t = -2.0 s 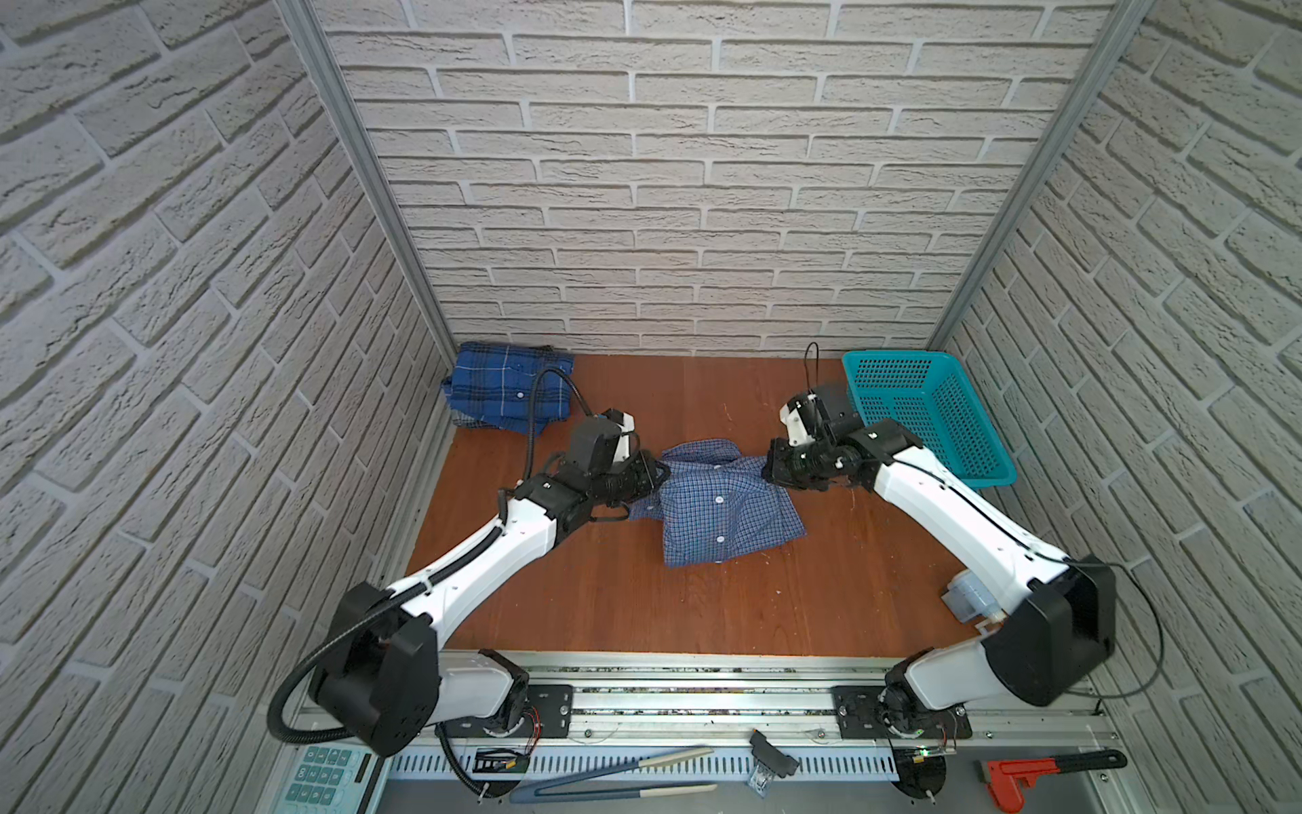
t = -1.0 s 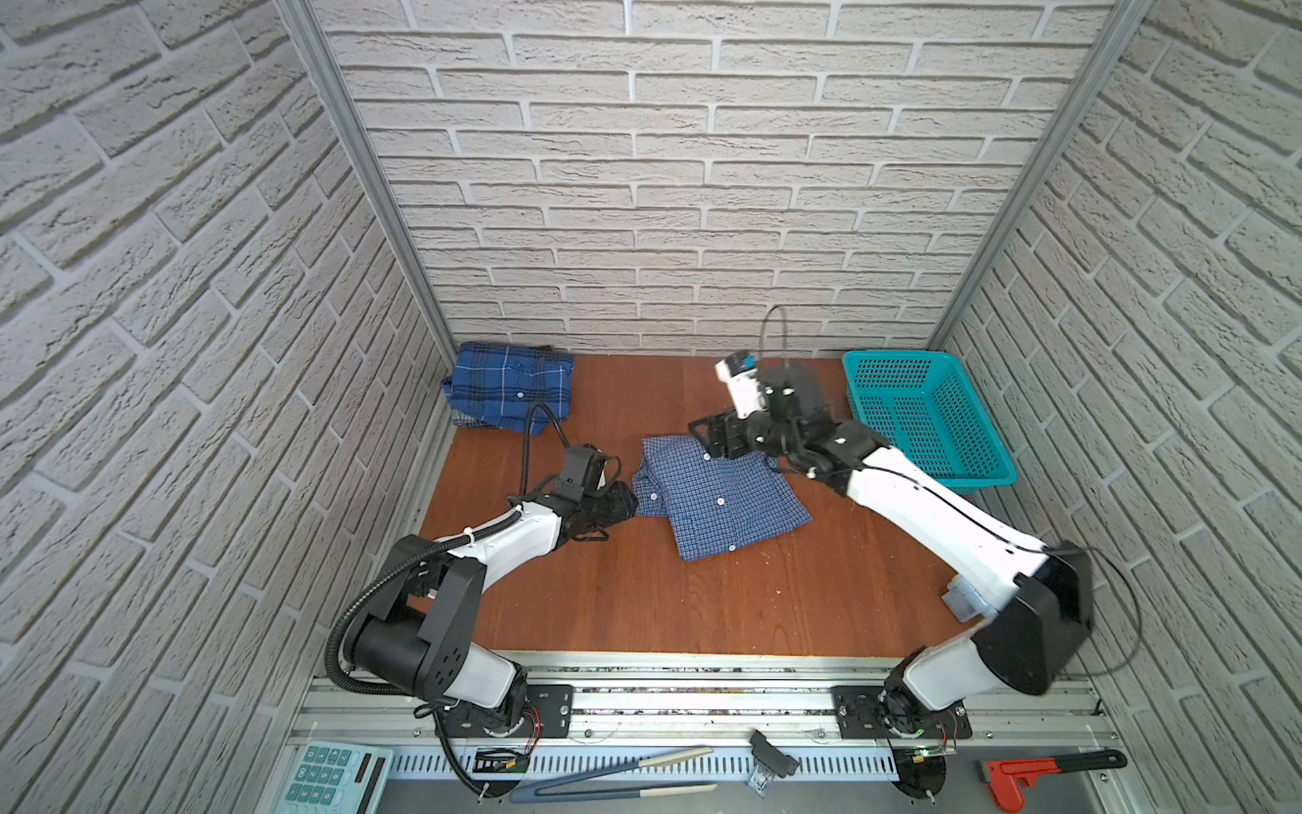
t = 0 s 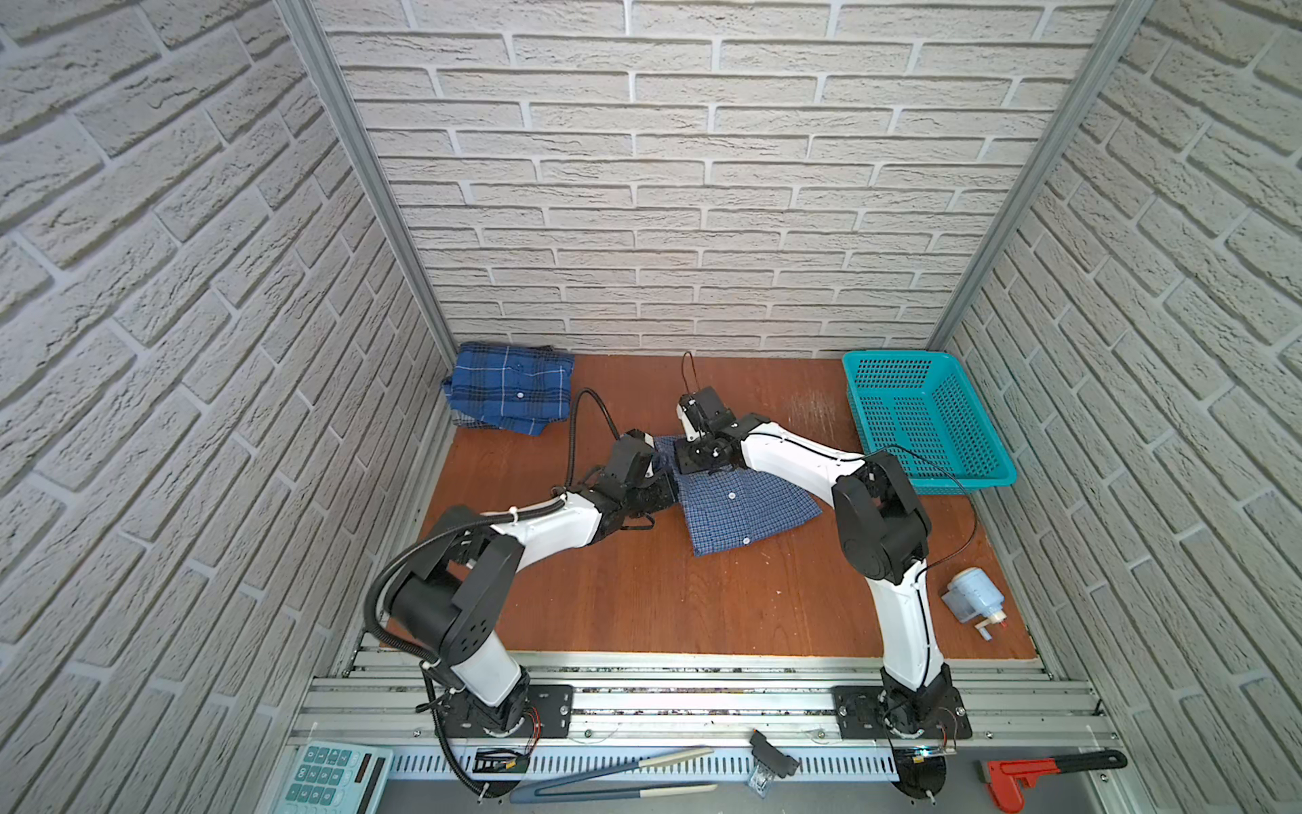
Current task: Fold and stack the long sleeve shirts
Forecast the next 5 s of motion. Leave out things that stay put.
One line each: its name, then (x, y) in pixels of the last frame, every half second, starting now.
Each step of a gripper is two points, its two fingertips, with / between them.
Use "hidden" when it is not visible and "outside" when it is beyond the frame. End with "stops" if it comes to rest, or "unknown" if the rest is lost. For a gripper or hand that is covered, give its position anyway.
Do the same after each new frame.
blue small-checked shirt: (732, 492) (734, 499) (730, 497) (725, 499) (728, 508) (741, 515) (758, 523) (763, 523) (771, 521) (773, 529) (773, 545)
dark blue plaid shirt: (509, 387) (509, 387) (509, 387) (509, 387) (509, 388) (557, 411) (629, 445) (641, 448) stops
left gripper: (673, 484)/(671, 497) (686, 521)/(681, 529) (670, 487)/(672, 502) (627, 405)/(637, 430) (557, 340)/(566, 359) (585, 369)/(593, 384) (649, 402)/(655, 420) (643, 395)/(655, 420) (703, 490)/(705, 514) (734, 531)/(731, 550) (747, 537)/(743, 551)
right gripper: (677, 458)/(684, 470) (684, 460)/(690, 472) (715, 474)/(719, 488) (748, 494)/(750, 511) (749, 496)/(752, 515) (749, 478)/(754, 497) (754, 463)/(758, 480) (738, 454)/(743, 470) (775, 459)/(779, 477) (788, 493)/(793, 510) (775, 541)/(781, 556)

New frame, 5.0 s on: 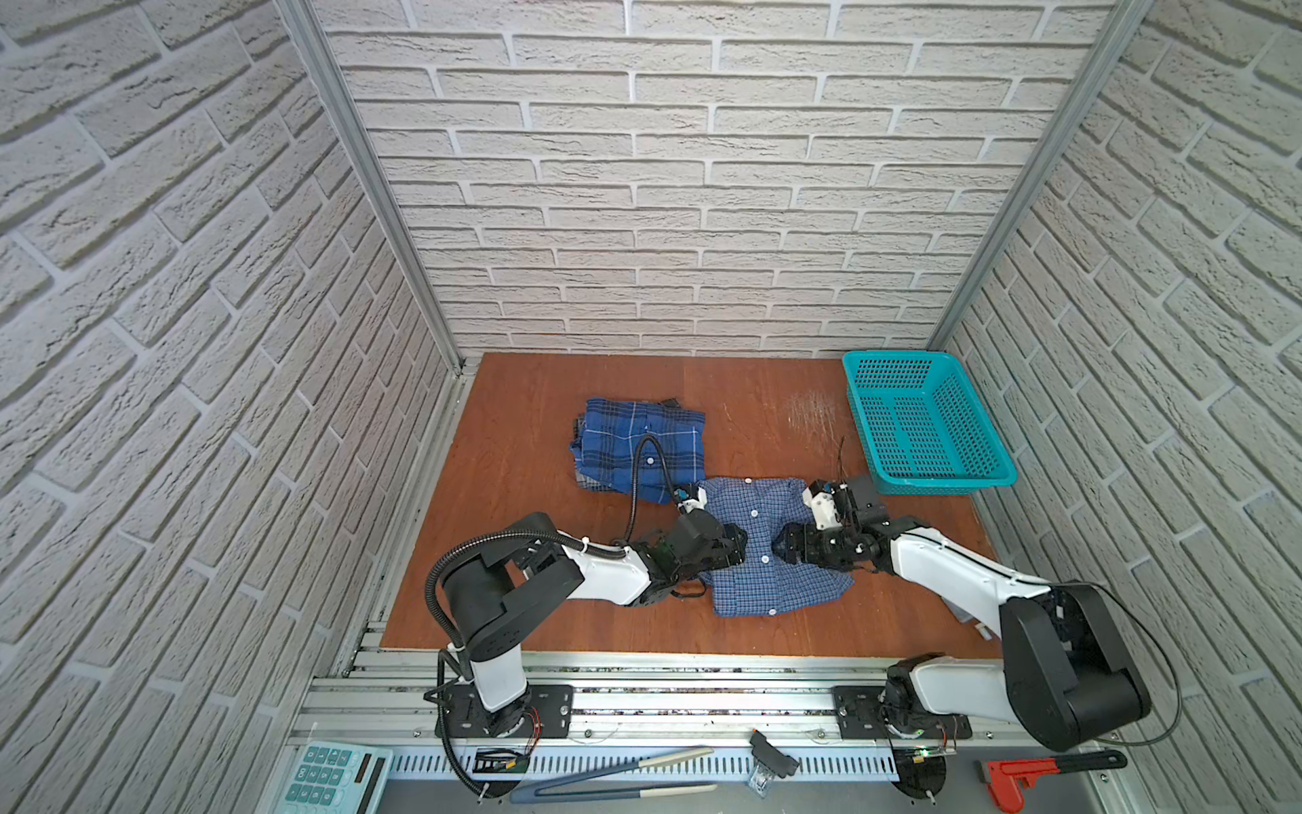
blue small-checked shirt: (773, 545) (769, 547) (738, 480) (639, 411) (626, 434) (624, 433) (602, 426) (550, 406) (496, 381) stops
dark blue plaid shirt: (641, 448) (641, 448) (641, 448) (641, 448) (641, 448) (641, 448) (624, 440) (574, 414) (525, 387) stops
left gripper: (747, 537)/(743, 551) (740, 541)/(736, 551) (727, 469)/(721, 482) (617, 398)/(611, 411) (604, 404)/(602, 420) (653, 387)/(654, 416) (669, 412)/(663, 436) (605, 380)/(600, 402) (553, 344)/(549, 367) (555, 359)/(556, 384) (533, 473)/(546, 498)
right gripper: (775, 541)/(781, 556) (779, 544)/(784, 556) (763, 487)/(765, 502) (664, 412)/(670, 424) (665, 424)/(672, 439) (734, 441)/(739, 464) (786, 505)/(788, 528) (795, 499)/(797, 523) (805, 491)/(804, 516) (821, 492)/(819, 519) (838, 506)/(835, 534)

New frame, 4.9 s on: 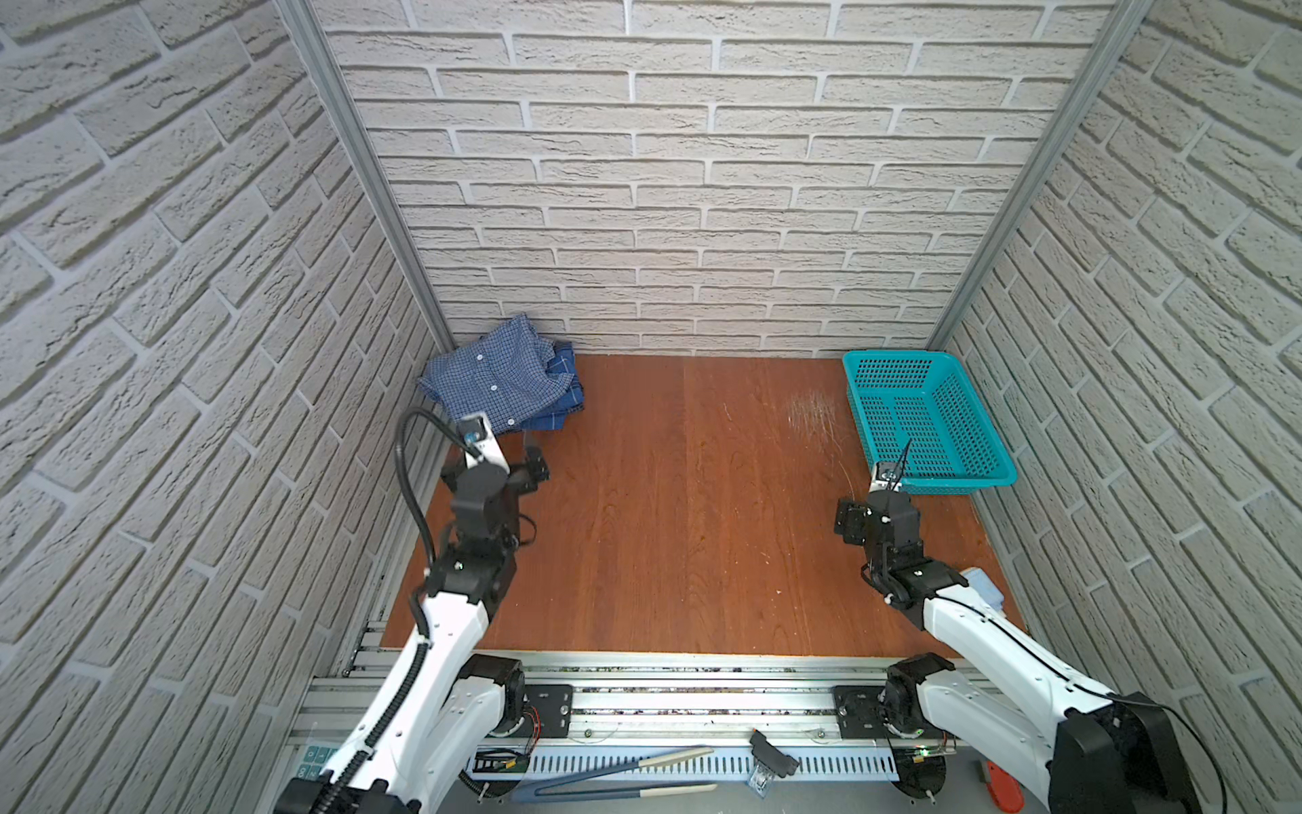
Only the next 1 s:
left gripper: (531, 446)/(547, 470) (536, 507)/(547, 532) (540, 482)/(551, 511)
right gripper: (840, 503)/(838, 531) (829, 505)/(827, 535) (812, 487)/(816, 522)

